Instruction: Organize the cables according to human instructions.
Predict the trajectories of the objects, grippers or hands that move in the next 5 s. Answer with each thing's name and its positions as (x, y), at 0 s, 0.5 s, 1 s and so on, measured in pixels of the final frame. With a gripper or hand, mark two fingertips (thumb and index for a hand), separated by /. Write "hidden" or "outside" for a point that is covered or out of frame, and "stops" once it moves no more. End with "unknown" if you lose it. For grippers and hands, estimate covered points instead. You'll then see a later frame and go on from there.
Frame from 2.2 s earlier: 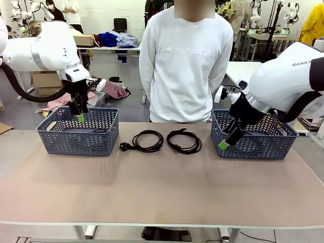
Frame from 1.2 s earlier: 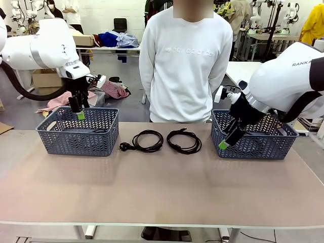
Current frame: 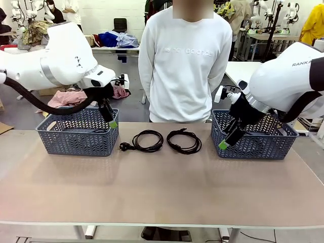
human hand: outside outside outside (125, 120)/(120, 123) outside (91, 105)/(87, 113) (88, 105)/(84, 113) (83, 104)/(80, 113) (83, 106)/(79, 115) stops
robot's left gripper: (114, 126)/(112, 113) (120, 136)/(118, 123) (122, 135)/(120, 122) (122, 135)/(120, 122) (122, 135)/(120, 122) (122, 135)/(120, 121) (122, 135)/(120, 121) (132, 136)/(132, 121) (143, 140)/(146, 125) (141, 142)/(144, 127) (143, 143)/(146, 128)

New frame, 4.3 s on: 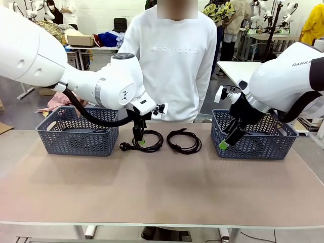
robot's left gripper: (142, 142)/(145, 127) (143, 143)/(146, 128) (143, 144)/(146, 129) (143, 148)/(147, 135) (142, 151)/(146, 139) (140, 154)/(143, 142) (141, 156)/(144, 145) (142, 157)/(145, 146) (143, 157)/(146, 148) (143, 157)/(145, 152) (144, 154)/(144, 153)

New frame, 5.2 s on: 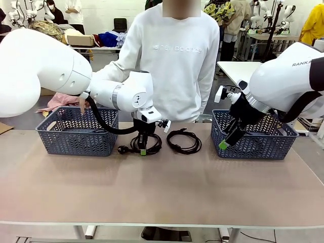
coiled black power cord with plug: (142, 145) (143, 139) (143, 120) (128, 104) (103, 99) (92, 106) (87, 113) (86, 123) (87, 136) stops
human hand: (86, 106)/(83, 114) (87, 98)/(82, 104) (103, 102)/(99, 107) outside outside outside outside outside outside outside outside
robot's left gripper: (144, 154)/(144, 152) (145, 147)/(145, 145) (146, 125)/(147, 123) (130, 108)/(131, 106) (102, 105)/(103, 103) (90, 112)/(91, 110) (85, 118)/(86, 116) (84, 124)/(87, 119) (79, 123)/(87, 112) (76, 119)/(86, 108) (78, 119)/(87, 108)

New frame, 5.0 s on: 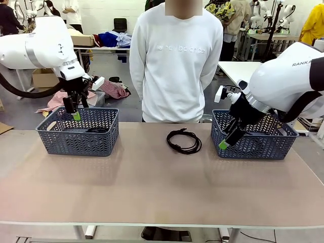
human hand: outside outside outside outside outside outside (141, 121)/(137, 125) outside outside (84, 100)/(79, 107) (84, 100)/(79, 108)
robot's left gripper: (78, 119)/(87, 108) (81, 119)/(89, 108) (96, 129)/(101, 117) (107, 141)/(110, 127) (112, 150)/(113, 135) (113, 149)/(114, 133) (113, 149)/(114, 133) (113, 149)/(114, 133) (113, 149)/(114, 133) (113, 148)/(114, 133) (127, 140)/(133, 124)

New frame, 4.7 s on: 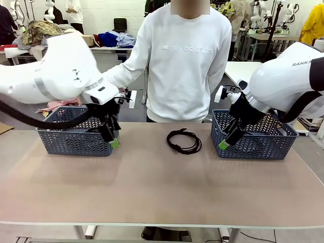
human hand: (84, 100)/(79, 107) (84, 101)/(79, 108) (84, 101)/(80, 110) (84, 103)/(81, 111) (85, 104)/(82, 112) (86, 105)/(83, 112) (88, 105)/(85, 112) (90, 105)/(87, 112) stops
robot's left gripper: (116, 146)/(118, 130) (135, 138)/(144, 122) (143, 136)/(155, 123) (145, 136)/(157, 123) (144, 136)/(157, 123) (150, 130)/(166, 123) (160, 132)/(178, 128) (160, 136)/(178, 133) (160, 138)/(178, 135) (161, 138)/(178, 135) (160, 142)/(177, 138)

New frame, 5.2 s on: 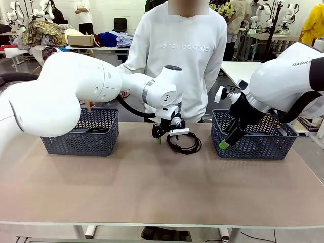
coiled black cable: (184, 141) (184, 141) (184, 141) (184, 141) (183, 142) (181, 136) (179, 131) (177, 125) (152, 111) (122, 107) (106, 108)
human hand: (92, 105)/(90, 112) (91, 105)/(89, 113) (90, 106)/(88, 113) (90, 106)/(89, 114) (90, 108)/(89, 115) (93, 104)/(91, 111) (96, 101)/(93, 106) (99, 98)/(95, 102) outside outside outside
robot's left gripper: (160, 143)/(177, 139) (158, 144)/(174, 141) (157, 145)/(174, 142) (158, 146)/(173, 143) (161, 146)/(169, 145) (165, 145)/(166, 145) (164, 144)/(166, 144) (159, 130)/(161, 129) (134, 119)/(136, 118) (106, 118)/(108, 116) (89, 119)/(90, 118)

